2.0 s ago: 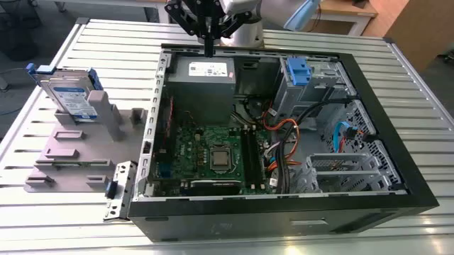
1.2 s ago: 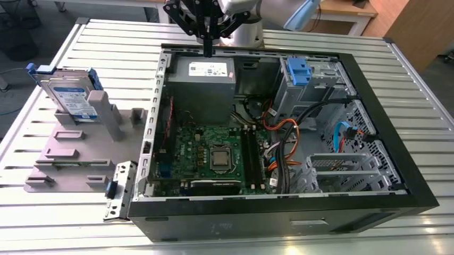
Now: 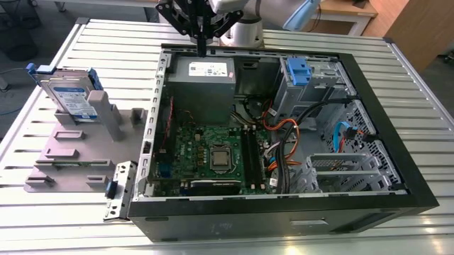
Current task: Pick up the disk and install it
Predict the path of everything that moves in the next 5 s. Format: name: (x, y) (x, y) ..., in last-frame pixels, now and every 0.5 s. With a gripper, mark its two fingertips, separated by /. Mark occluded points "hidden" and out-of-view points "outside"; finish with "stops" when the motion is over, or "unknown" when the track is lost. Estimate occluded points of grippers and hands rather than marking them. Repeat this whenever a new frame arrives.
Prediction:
black robot gripper: (200, 57)/(204, 57) (196, 56)/(200, 56) (191, 56)/(195, 56) (186, 56)/(190, 56) (180, 55)/(184, 55) (174, 55)/(178, 55) (166, 55)/(170, 55) (158, 55)/(162, 55) (155, 55)/(159, 55) (152, 55)/(156, 55) (149, 55)/(153, 55)

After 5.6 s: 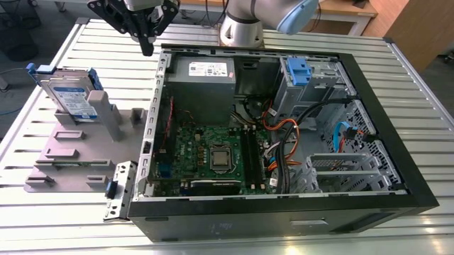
black robot gripper: (145, 55)/(150, 55) (142, 55)/(146, 55) (139, 55)/(143, 55) (138, 55)/(142, 55) (136, 55)/(141, 55) (135, 55)/(139, 55) (134, 55)/(138, 55) (132, 55)/(137, 55) (131, 55)/(135, 55) (127, 55)/(131, 55) (119, 56)/(123, 56)

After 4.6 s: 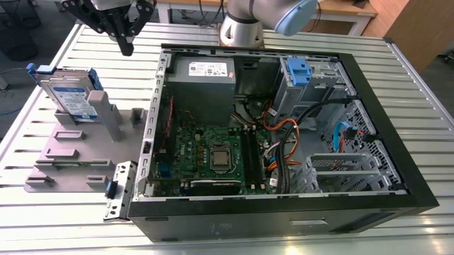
black robot gripper: (126, 55)/(130, 55) (117, 56)/(121, 56) (109, 56)/(113, 56) (99, 57)/(103, 57) (89, 58)/(93, 57) (79, 59)/(83, 59) (73, 61)/(77, 60) (67, 62)/(72, 62) (62, 64)/(67, 63) (61, 65)/(65, 65) (59, 67)/(63, 66)

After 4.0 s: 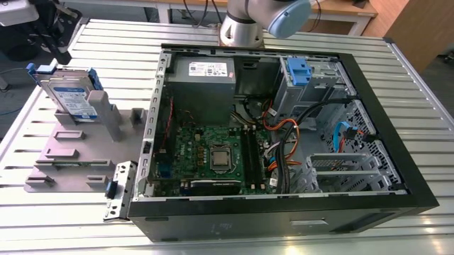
black robot gripper: (62, 64)/(67, 63) (61, 65)/(65, 65) (59, 67)/(63, 66) (57, 69)/(62, 68) stops

